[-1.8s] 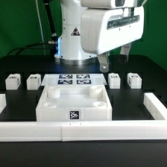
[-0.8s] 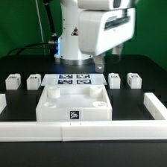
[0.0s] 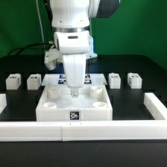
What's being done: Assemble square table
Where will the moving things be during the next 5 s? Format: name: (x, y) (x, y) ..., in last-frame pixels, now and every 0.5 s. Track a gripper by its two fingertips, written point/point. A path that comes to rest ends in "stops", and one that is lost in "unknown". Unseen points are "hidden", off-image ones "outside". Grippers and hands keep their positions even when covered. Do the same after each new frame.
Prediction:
white square tabletop: (75, 104) (77, 105) (79, 108) (79, 108) (94, 109) (116, 111) (119, 111) stops
gripper: (74, 96)/(72, 86) (74, 94)/(72, 87) (73, 91)/(73, 90) (73, 91)/(73, 90) (86, 93)/(85, 92) (111, 94)/(111, 93) (109, 95)/(109, 92) (110, 99)/(108, 89) (110, 100)/(108, 88) (111, 91)/(111, 80) (125, 79)/(134, 71)

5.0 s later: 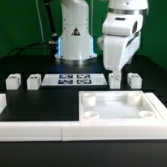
white table leg: (134, 81) (134, 81) (134, 81) (134, 81) (134, 81) (134, 81) (135, 81) (136, 80) (134, 70) (131, 57) (134, 59)
gripper: (125, 79)/(134, 71) (128, 78)/(146, 73) (130, 76)/(153, 74) (135, 76)/(157, 74) (133, 77)/(155, 76) (129, 79)/(149, 79) (132, 80)/(148, 80) (135, 80)/(144, 80) (135, 80)/(144, 80) (128, 57)/(138, 56) (128, 54)/(139, 52)

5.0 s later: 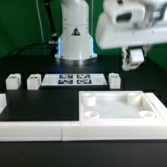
white table leg: (134, 59) (136, 54) (143, 70) (144, 79) (147, 87) (151, 93) (152, 93) (151, 92) (151, 92) (150, 88) (149, 92)
gripper: (128, 54)/(139, 52) (131, 47)/(143, 46) (135, 64)/(149, 62) (132, 66)/(145, 65) (140, 79)/(154, 77) (143, 85)/(157, 83) (143, 82)/(157, 80) (144, 84)/(157, 82) (144, 84)/(158, 83) (142, 79)/(156, 77) (142, 84)/(156, 82)

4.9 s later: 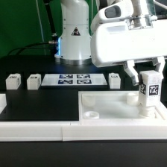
white table leg: (149, 92) (149, 92) (149, 91) (150, 87) (150, 90) (150, 92) (148, 96) (150, 98) stops
gripper: (142, 84)/(156, 82) (142, 84)/(156, 82) (142, 84)/(156, 83) (142, 79)/(156, 77) (142, 81)/(155, 79) (142, 84)/(156, 82) (141, 90)/(155, 88) (144, 91)/(157, 89) (136, 92)/(165, 88) (136, 92)/(166, 88) (138, 87)/outside

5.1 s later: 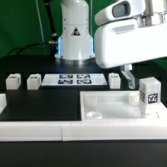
white square tabletop: (120, 111) (120, 111) (120, 111) (120, 111) (120, 111) (120, 111) (120, 111) (119, 111) (116, 111) (116, 111) (118, 111)
white table leg: (150, 99) (150, 99) (151, 99) (152, 99) (152, 99) (150, 99) (148, 99) (147, 100) (146, 100) (147, 99) (150, 100)
gripper: (139, 87)/outside (137, 94)/(166, 86) (144, 92)/(160, 89) (146, 92)/(162, 92) (156, 92)/outside (156, 92)/outside (143, 92)/outside (135, 96)/outside (137, 97)/outside (131, 97)/(165, 91) (142, 95)/outside

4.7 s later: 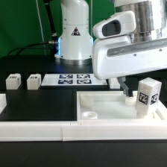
white square tabletop: (116, 111) (120, 111) stops
white table leg: (147, 99) (151, 100) (148, 99) (152, 99) (151, 100) (151, 100) stops
gripper: (134, 96)/outside (144, 94)/(164, 92) (145, 93)/(160, 93) (159, 94)/outside (157, 94)/outside (136, 95)/(166, 96) (138, 95)/outside (145, 95)/(161, 96) (149, 95)/(159, 98) (150, 95)/(158, 99) (139, 96)/outside

